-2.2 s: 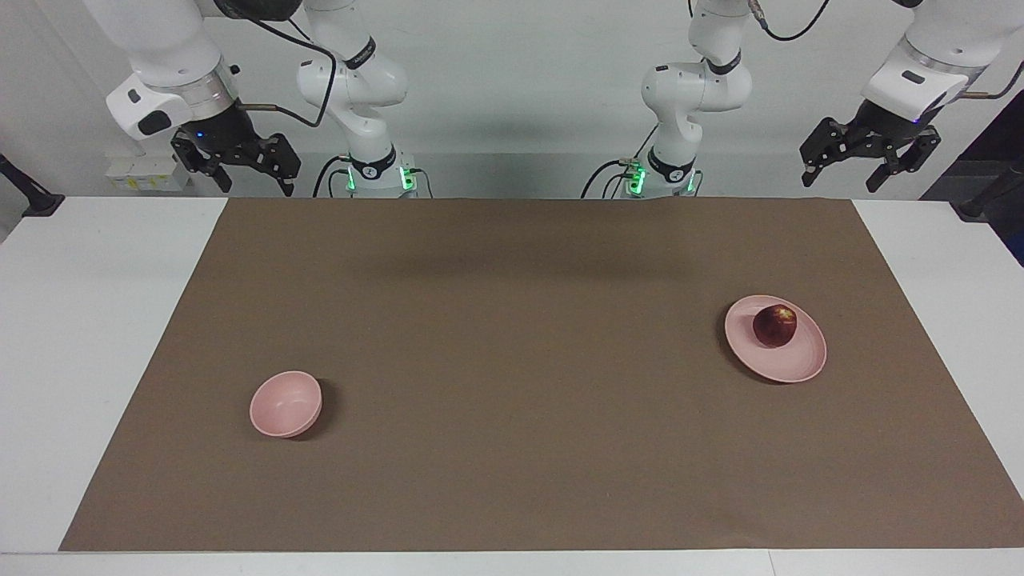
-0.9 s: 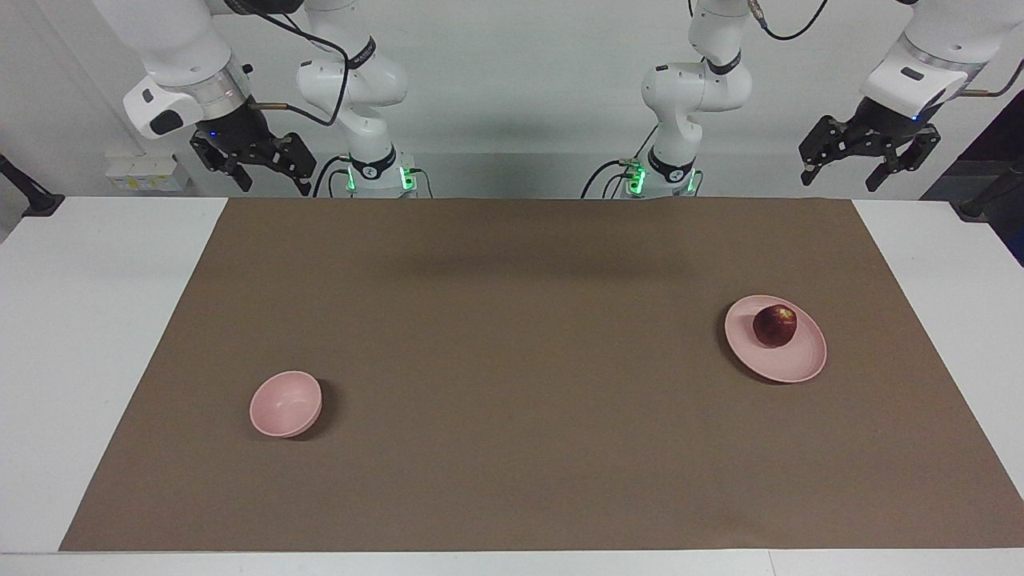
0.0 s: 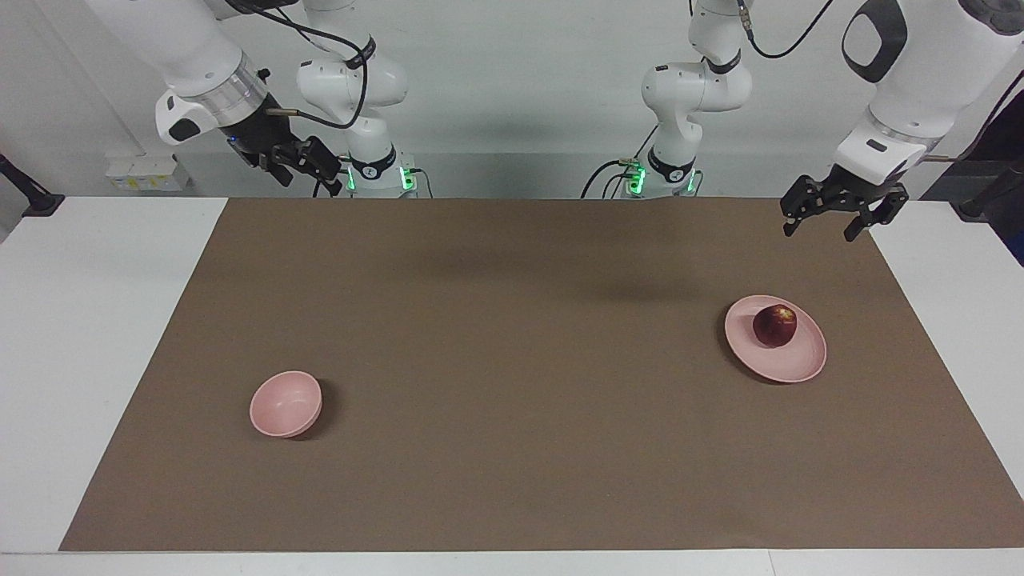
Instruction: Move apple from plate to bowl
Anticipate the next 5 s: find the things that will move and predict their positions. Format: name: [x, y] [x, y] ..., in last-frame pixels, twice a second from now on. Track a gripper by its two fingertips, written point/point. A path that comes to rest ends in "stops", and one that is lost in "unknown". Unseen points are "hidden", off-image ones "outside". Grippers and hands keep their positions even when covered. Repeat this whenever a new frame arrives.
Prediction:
dark red apple: [774, 325] [774, 325] [774, 325] [777, 326] [776, 323] [755, 314] [680, 295] [605, 279] [556, 268] [540, 258] [536, 254]
robot's left gripper: [790, 232]/[847, 237] [782, 271]/[834, 277] [769, 301]/[816, 305] [757, 327]/[801, 331] [760, 330]/[796, 333] [741, 311]/[776, 318] [662, 291]/[693, 303] [586, 274]/[613, 290] [542, 257]/[569, 275] [521, 247]/[548, 265] [517, 246]/[544, 263]
robot's right gripper: [291, 181]/[337, 189] [327, 181]/[365, 194] [378, 196]/[404, 218] [441, 224]/[457, 254] [505, 224]/[519, 256] [515, 211]/[529, 247] [525, 206]/[533, 248] [522, 234]/[527, 273] stops

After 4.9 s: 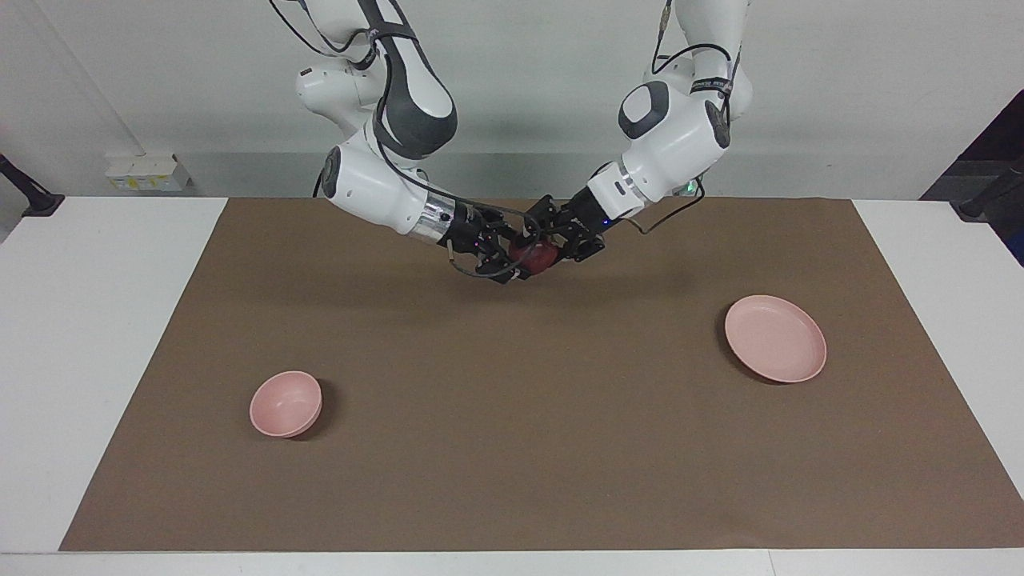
dark red apple: [536, 254] [536, 254] [536, 254] [535, 253] [522, 261] [472, 293] [394, 324] [330, 353] [286, 382] [281, 396] [288, 403]
robot's left gripper: [517, 245]/[544, 263] [516, 245]/[543, 263] [516, 245]/[543, 263] [514, 240]/[547, 262] [541, 253]/[577, 274] [620, 282]/[664, 296] [702, 273]/[756, 281] [770, 217]/[830, 223] [799, 192]/[861, 197] [815, 189]/[876, 194] [815, 189]/[877, 194]
robot's right gripper: [521, 239]/[528, 274] [522, 242]/[529, 271] [522, 241]/[528, 271] [524, 241]/[530, 270] [512, 252]/[523, 277] [454, 292]/[472, 312] [372, 328]/[398, 342] [297, 355]/[335, 363] [255, 384]/[296, 388] [264, 396]/[306, 400] [249, 392]/[301, 396]

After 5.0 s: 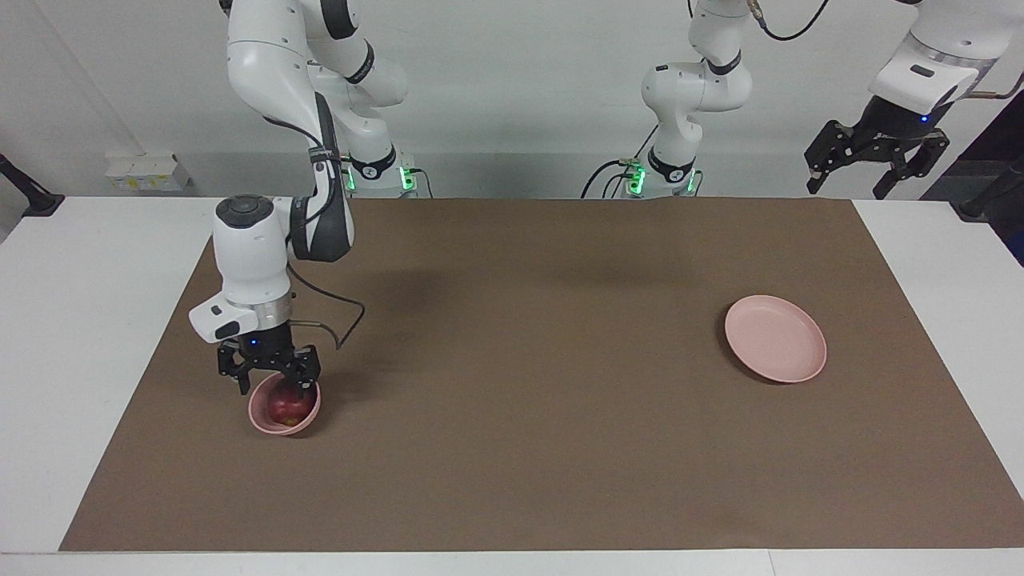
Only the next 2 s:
robot's right gripper: [248, 390]/[301, 394] [251, 312]/[306, 319] [243, 223]/[299, 230] [234, 187]/[290, 194] [235, 190]/[291, 197]

